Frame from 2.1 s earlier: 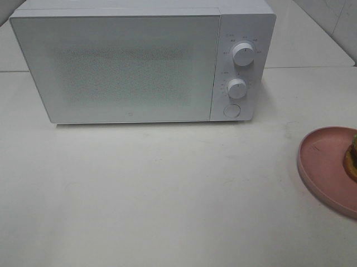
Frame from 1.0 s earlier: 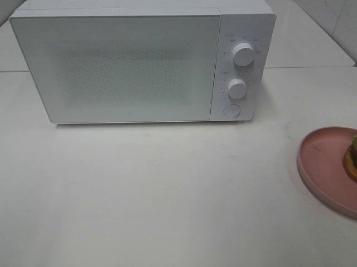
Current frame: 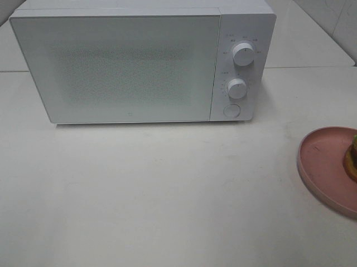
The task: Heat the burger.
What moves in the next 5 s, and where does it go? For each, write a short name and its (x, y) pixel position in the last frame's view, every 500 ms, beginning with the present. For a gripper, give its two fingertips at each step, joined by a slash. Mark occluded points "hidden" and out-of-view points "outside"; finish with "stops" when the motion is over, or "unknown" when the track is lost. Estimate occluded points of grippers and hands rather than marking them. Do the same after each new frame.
black robot gripper: outside outside outside outside outside (317, 74)/(320, 73) (286, 90)/(290, 89) (262, 113)/(267, 112) (256, 121)/(261, 120) (259, 117)/(264, 116) (267, 123)/(271, 121)

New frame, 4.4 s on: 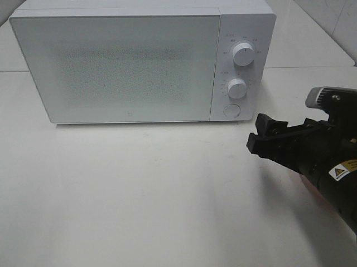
black robot gripper: (258, 116)/(262, 115) (266, 122)/(270, 120) (274, 127)/(277, 125) (277, 132)/(280, 131) (262, 136)/(265, 134) (251, 131)/(253, 128) (241, 126)/(243, 123) (235, 119)/(237, 117) (231, 113)/(233, 111) stops

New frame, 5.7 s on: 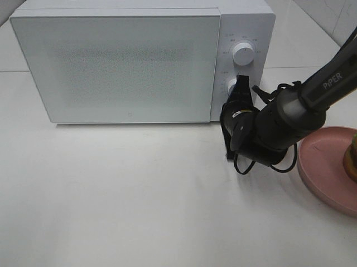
white microwave door: (124, 70) (103, 101) (82, 117) stops
black robot gripper: (230, 111)/(231, 108) (230, 111)/(232, 108) (231, 110)/(232, 107) (231, 110)/(233, 107) (224, 118)/(226, 115) (228, 135)/(234, 130) (257, 154)/(270, 147) (299, 179)/(330, 166) (286, 167)/(342, 156) (289, 181)/(344, 169) (287, 185)/(338, 173)

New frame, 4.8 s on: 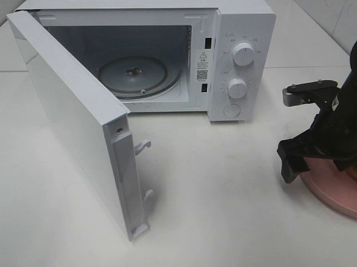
pink plate: (356, 172) (356, 172) (356, 172) (356, 172) (356, 172) (356, 172) (356, 169) (356, 166) (356, 155) (356, 148) (356, 147)
black robot gripper: (288, 181)/(341, 170) (286, 190)/(334, 176) (286, 190)/(331, 177) (289, 195)/(330, 181) (305, 191)/(317, 186) (306, 189)/(316, 184) (322, 187)/(329, 182) (331, 185)/(337, 181) (341, 179)/(347, 174) (349, 177)/(353, 172) (354, 180)/(356, 174)

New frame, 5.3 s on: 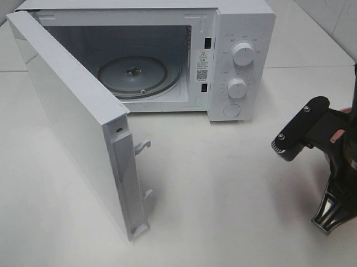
pink plate: (356, 147) (356, 147) (340, 148) (318, 147) (292, 144) (275, 142) (257, 136) (238, 125) (218, 117) (207, 118) (201, 124)
burger: hidden (356, 125) (349, 125) (329, 121) (295, 112) (272, 107) (250, 100) (229, 91) (205, 83) (191, 84) (185, 92)
black robot gripper: (356, 181)/(356, 175) (356, 189)/(356, 182) (350, 193)/(350, 185) (337, 193)/(337, 184) (318, 189)/(318, 180) (304, 185)/(304, 175) (290, 173)/(290, 164) (274, 156)/(275, 148) (258, 143)/(259, 135) (251, 140)/(253, 132) (251, 141)/(253, 134)

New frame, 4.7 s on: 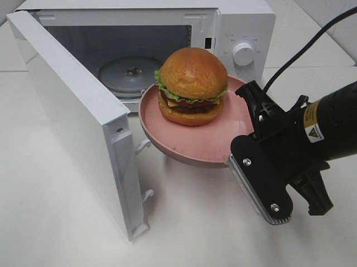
pink plate: (208, 120) (197, 127) (187, 117) (175, 108) (163, 99) (152, 92) (143, 88) (138, 83) (134, 78) (133, 75) (131, 74)
burger: (192, 86) (180, 95) (171, 88) (162, 80) (153, 72) (143, 66) (133, 62) (128, 59) (124, 56) stops
black robot gripper: (255, 139)/(257, 131) (248, 143)/(250, 135) (235, 127)/(237, 120) (219, 116)/(221, 110) (204, 105)/(205, 99) (188, 95)/(190, 90) (177, 90)/(178, 84) (168, 85)/(170, 79) (160, 79)/(161, 74) (157, 78)/(158, 73) (153, 77)/(154, 72)

